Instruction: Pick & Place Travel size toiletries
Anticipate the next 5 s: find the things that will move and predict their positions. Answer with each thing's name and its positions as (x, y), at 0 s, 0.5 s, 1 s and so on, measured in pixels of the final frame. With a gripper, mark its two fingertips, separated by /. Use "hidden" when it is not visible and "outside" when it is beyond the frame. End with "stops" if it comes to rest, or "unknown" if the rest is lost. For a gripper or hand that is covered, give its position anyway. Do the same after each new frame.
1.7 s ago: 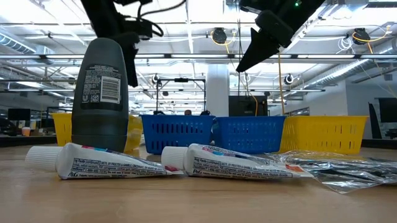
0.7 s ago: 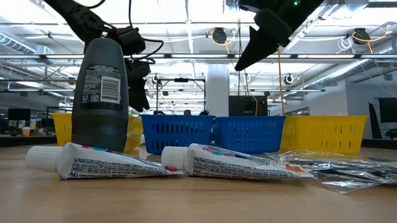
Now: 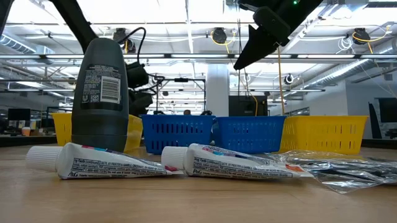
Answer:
gray roll-on deodorant: hidden hidden hidden (149, 107) (131, 84) (118, 79) hidden hidden hidden hidden hidden
robot's left gripper: (143, 141)/(148, 138) (144, 140)/(146, 139) (147, 131)/(147, 131) (144, 92)/(144, 92) (124, 71)/(124, 71) (108, 66)/(108, 66) (105, 74)/(105, 74) (106, 79)/(106, 78) (116, 87)/(115, 83) (127, 99)/(131, 98) (140, 122)/(146, 120)
robot's right gripper: (236, 67)/(239, 66) (236, 67)/(239, 66) (236, 67)/(239, 66) (235, 66)/(238, 66) (235, 66)/(238, 66) (235, 66)/(238, 66) (233, 65)/(236, 64) (233, 65)/(236, 64) (233, 65)/(236, 64) (230, 63)/(233, 63) (229, 64)/(232, 64)

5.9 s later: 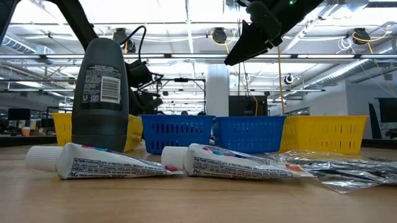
robot's left gripper: (149, 139)/(157, 136) (151, 143)/(159, 140) (152, 144)/(159, 140) (162, 137)/(162, 137) (161, 128)/(162, 127) (148, 137)/(155, 132) (149, 138)/(157, 133) (149, 139)/(157, 134) (154, 141)/(162, 135) (154, 141)/(161, 136) (156, 140)/(156, 140)

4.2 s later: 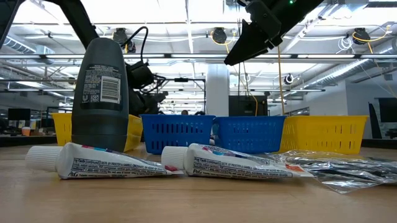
robot's left gripper: (154, 141)/(162, 135) (152, 142)/(155, 140) (155, 140)/(155, 140) (151, 109)/(151, 109) (130, 59)/(130, 59) (91, 82)/(91, 82) (78, 106)/(77, 106) (82, 119)/(80, 120) (86, 128)/(87, 127) (82, 144)/(84, 145) (85, 147)/(85, 147)

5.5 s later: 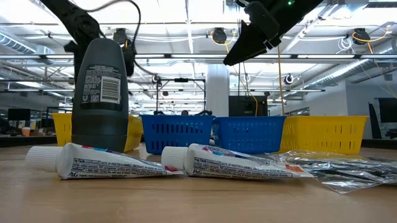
robot's left gripper: (88, 136)/(88, 136) (102, 98)/(102, 98) (99, 84)/(99, 84) (86, 72)/(86, 72) (84, 80)/(84, 80) (84, 86)/(85, 85) (88, 82)/(89, 77) (114, 62)/(112, 54) (119, 58)/(117, 50) stops
robot's right gripper: (226, 62)/(230, 62) (226, 62)/(230, 62) (226, 62)/(230, 62) (226, 62)/(230, 62) (226, 62)/(230, 62) (226, 62)/(230, 63) (232, 57)/(230, 63) (320, 57)/(299, 72) (332, 121)/(317, 125) (334, 131)/(319, 136) (343, 154)/(329, 156)

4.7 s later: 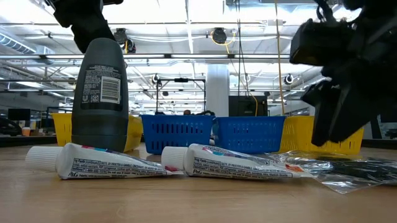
round black compact in clear wrapper: (351, 170) (350, 170) (350, 170) (356, 162) (353, 168) (352, 168) (351, 168) (351, 168) (360, 155) (386, 114) (366, 139)
robot's right gripper: (335, 137)/(320, 141) (332, 148)/(320, 149) (328, 147)/(317, 148) (339, 157)/(329, 156) (334, 153)/(334, 153) (330, 114)/(330, 114) outside outside outside outside outside

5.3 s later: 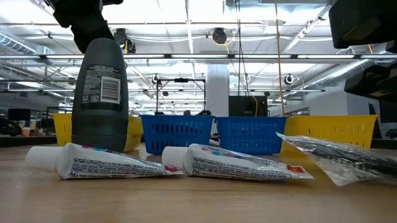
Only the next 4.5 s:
round black compact in clear wrapper: (350, 159) (299, 116) (251, 50) (192, 24) (178, 18) (175, 19) (168, 11) (168, 17) (149, 44) (129, 65)
robot's left gripper: (119, 58)/(117, 51) (119, 58)/(117, 50) (126, 50)/(123, 42) (154, 7)/outside (159, 11)/(155, 6) (159, 11)/(155, 6) (160, 19)/(160, 16) (159, 21)/(159, 21) (142, 47)/(142, 47) (108, 74)/(107, 74)
robot's right gripper: outside (354, 82)/(354, 82) (284, 17)/(284, 17) outside outside outside outside outside (198, 11)/(199, 14) (198, 11)/(200, 15)

